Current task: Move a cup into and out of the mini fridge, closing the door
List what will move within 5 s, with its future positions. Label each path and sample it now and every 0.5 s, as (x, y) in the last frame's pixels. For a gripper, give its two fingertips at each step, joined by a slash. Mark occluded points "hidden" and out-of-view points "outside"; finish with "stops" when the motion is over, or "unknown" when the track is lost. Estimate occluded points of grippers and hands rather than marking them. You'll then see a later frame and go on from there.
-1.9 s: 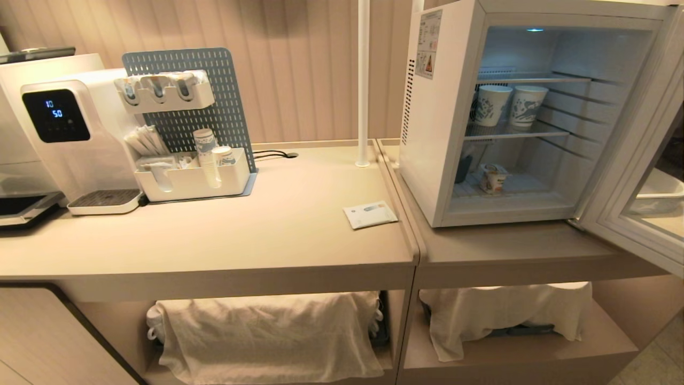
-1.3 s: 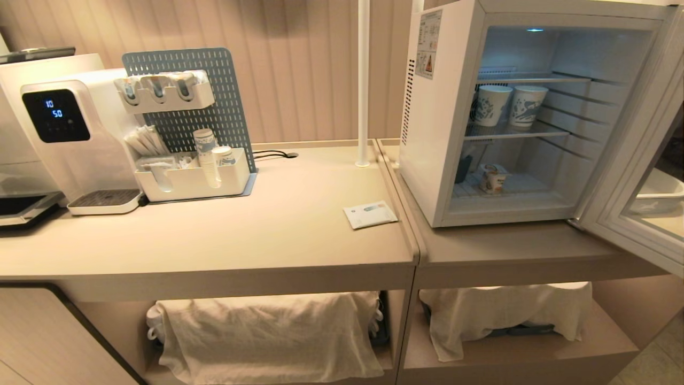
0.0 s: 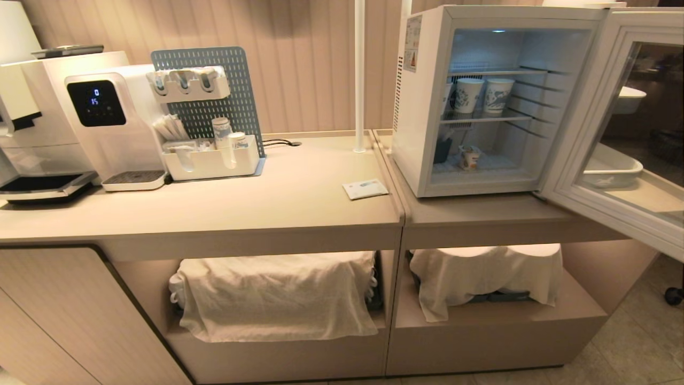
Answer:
mini fridge glass door: (622, 128) (609, 131) (595, 135) (575, 137) (556, 138) (549, 138) stops

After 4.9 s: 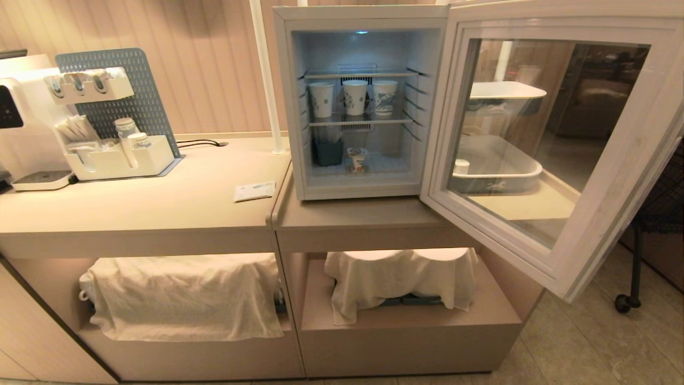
mini fridge glass door: (549, 138) (549, 138) (549, 138) (549, 138) (549, 138) (549, 138) (549, 139) (544, 142) (527, 146) (496, 147) (480, 148)
robot's right gripper: outside outside outside outside (647, 145)/outside (619, 150)/(679, 176) (604, 158)/(660, 187) (571, 155)/(623, 187) (540, 145)/(588, 181) (523, 143)/(566, 188) (511, 148)/(548, 205)

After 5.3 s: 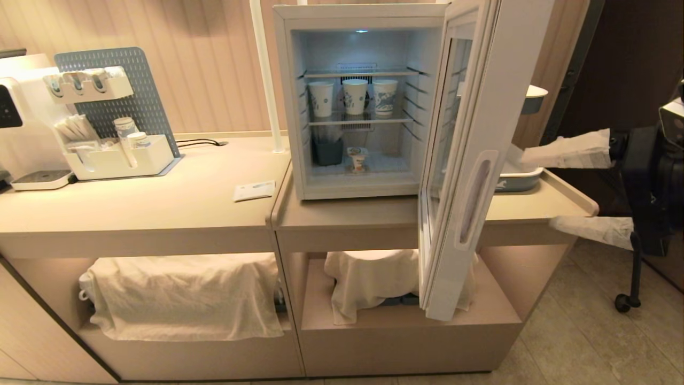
robot's right gripper: (515, 167)/(553, 223) (594, 245)/(649, 261) outside outside outside outside outside outside outside stops

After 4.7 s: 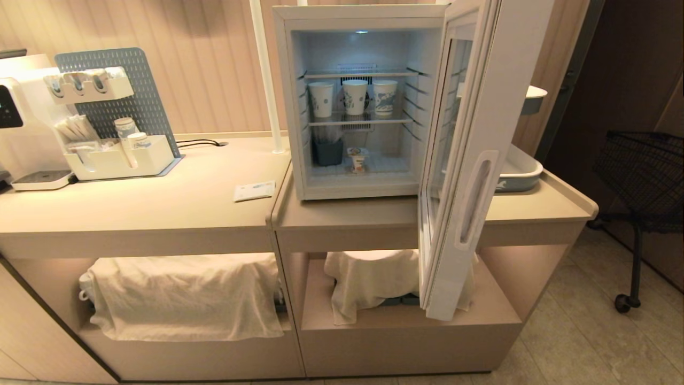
mini fridge glass door: (476, 148) (484, 147) (549, 144) (581, 145) (613, 147) stops

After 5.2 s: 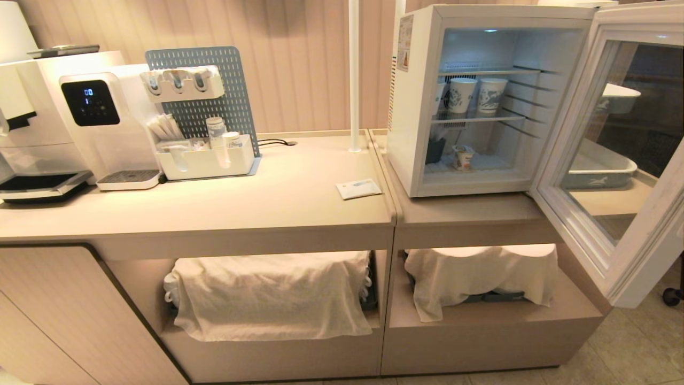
mini fridge glass door: (618, 148) (618, 148) (618, 148) (618, 148) (617, 147) (614, 145) (605, 139) (584, 133) (543, 122) (529, 115) (523, 111)
robot's right gripper: outside outside outside outside outside outside outside (625, 109)/(627, 110) (558, 109)/(559, 110) (524, 107)/(525, 108) (503, 116)/(504, 117)

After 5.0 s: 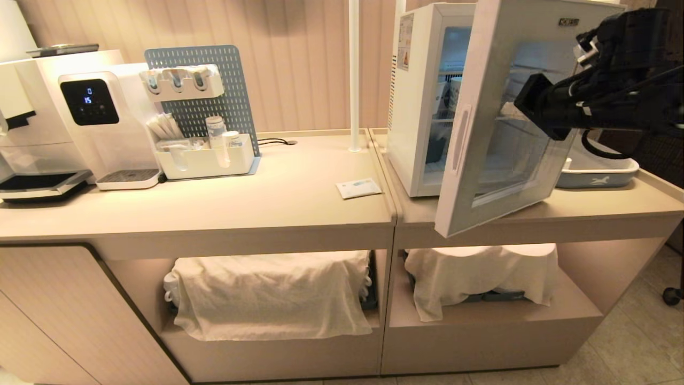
mini fridge glass door: (523, 111) (518, 108) (515, 106) stops
robot's right gripper: (503, 116)/(504, 117) (476, 117)/(477, 117) (463, 123)/(464, 124) (458, 124)/(459, 124) (454, 130)/(455, 130) (455, 132)/(456, 132) (467, 140)/(469, 140) (521, 180)/(522, 180) (622, 265)/(624, 264) (680, 330)/(682, 329) outside

